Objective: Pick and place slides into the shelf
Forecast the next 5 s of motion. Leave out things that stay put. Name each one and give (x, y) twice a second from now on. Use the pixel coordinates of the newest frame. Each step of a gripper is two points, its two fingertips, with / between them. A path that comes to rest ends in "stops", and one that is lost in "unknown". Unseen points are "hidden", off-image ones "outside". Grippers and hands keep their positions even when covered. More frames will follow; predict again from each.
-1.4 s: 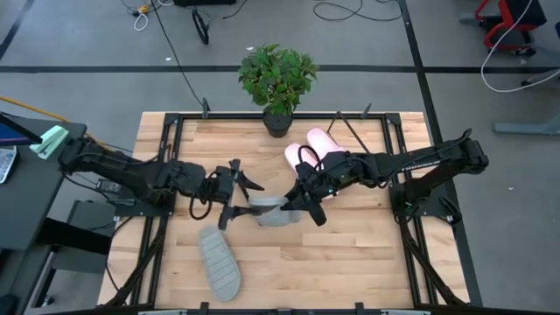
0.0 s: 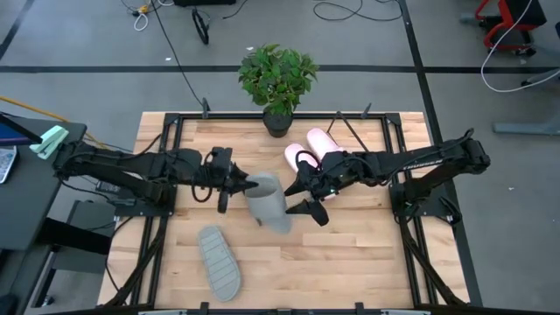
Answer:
grey slide: (268, 202) (265, 186) (261, 171) (258, 155) (253, 158) (254, 164) (254, 170) (254, 174) (254, 178) stops
robot's left gripper: (258, 177)/(258, 180) (255, 151)/(256, 153) (248, 137)/(250, 138) (245, 135)/(246, 135) (241, 135)/(243, 135) (241, 142)/(241, 142) (238, 152)/(238, 152) (237, 154)/(238, 154) (242, 159)/(243, 159) stops
robot's right gripper: (286, 214)/(283, 198) (289, 214)/(287, 199) (293, 229)/(290, 212) (292, 226)/(290, 210) stops

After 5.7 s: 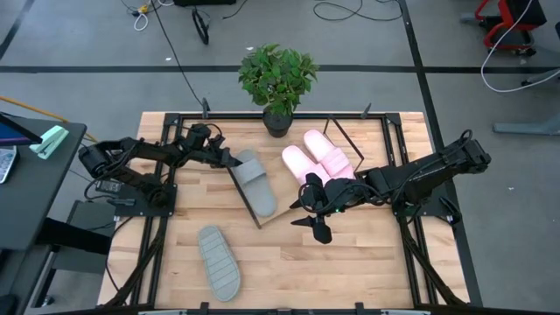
robot's left gripper: (242, 165)/(243, 165) (243, 168)/(245, 168) (242, 168)/(245, 167) (240, 165)/(245, 164) (234, 154)/(238, 153) (228, 143)/(229, 143) (217, 153)/(212, 159) (199, 175)/(193, 182) (206, 190)/(202, 194) (225, 211)/(222, 216) (222, 224)/(220, 229)
robot's right gripper: (291, 224)/(290, 208) (291, 222)/(290, 208) (292, 222)/(290, 208) (292, 223)/(291, 208) (293, 223)/(292, 208) (293, 223)/(292, 208) (293, 224)/(292, 210) (295, 239)/(292, 223) (291, 231)/(289, 215) (293, 239)/(290, 223) (285, 277)/(279, 262)

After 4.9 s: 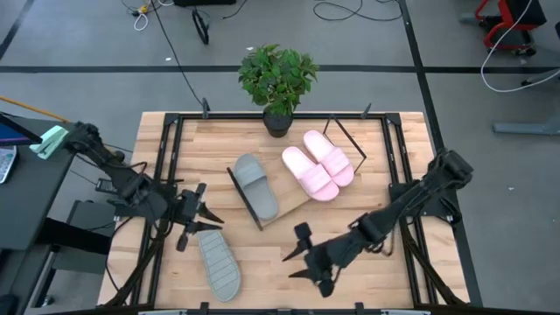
grey slide: (219, 263) (219, 263) (219, 263) (219, 263) (219, 263) (219, 263) (218, 265) (217, 266) (220, 265) (255, 271) (294, 246)
robot's left gripper: (224, 223)/(222, 228) (215, 231)/(215, 234) stops
robot's right gripper: (289, 275)/(283, 260) (272, 289)/(263, 277) (254, 297)/(243, 288) (244, 294)/(234, 287) (243, 288)/(234, 281) (238, 277)/(228, 270) (238, 283)/(228, 275) (236, 282)/(229, 276) (231, 275)/(229, 273) (257, 272)/(256, 268) (303, 240)/(302, 237)

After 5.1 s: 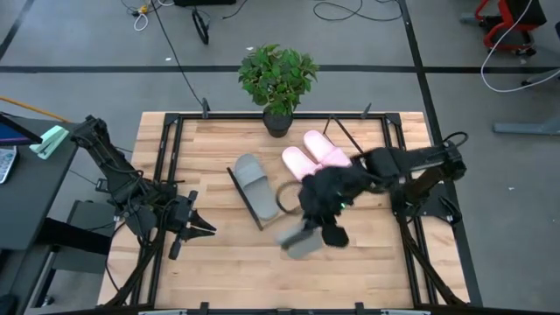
grey slide: (302, 240) (297, 214) (292, 188) (287, 171) (282, 168) stops
robot's left gripper: (216, 230)/(215, 234) (217, 225)/(216, 231) (227, 196)/(227, 201) (235, 164)/(237, 174) (248, 149)/(252, 166) (257, 147)/(261, 164) (265, 145)/(270, 161) (267, 148)/(269, 155) (268, 147)/(269, 150) stops
robot's right gripper: (303, 232)/(302, 228) (292, 194)/(292, 191) (291, 167)/(291, 164) (289, 159)/(288, 157) (285, 154)/(284, 152) (284, 154)/(283, 153) (283, 154)/(282, 152) (283, 155)/(282, 153) (283, 154)/(282, 151) (285, 160)/(283, 155) (288, 159)/(284, 150)

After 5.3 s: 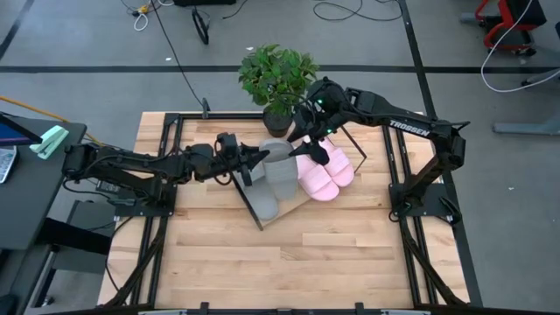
robot's right gripper: (289, 156)/(286, 145) (291, 149)/(289, 137) (305, 163)/(302, 151) (306, 174)/(302, 163) (305, 174)/(302, 163) (305, 174)/(302, 163) (305, 174)/(302, 163) (305, 180)/(301, 168) stops

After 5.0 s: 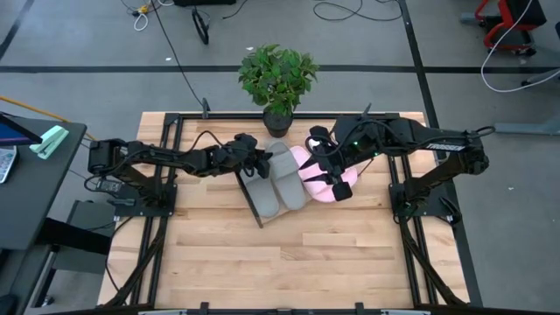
robot's left gripper: (271, 155)/(272, 156) (270, 154)/(273, 156) (264, 147)/(274, 154) (263, 144)/(274, 154) (253, 138)/(261, 150) (246, 133)/(252, 138) (258, 140)/(263, 140) (264, 149)/(268, 150) (266, 147)/(269, 148) (268, 145)/(269, 145) (271, 143)/(272, 143)
robot's right gripper: (304, 182)/(300, 170) (303, 188)/(299, 177) (302, 189)/(297, 178) (303, 200)/(298, 189) stops

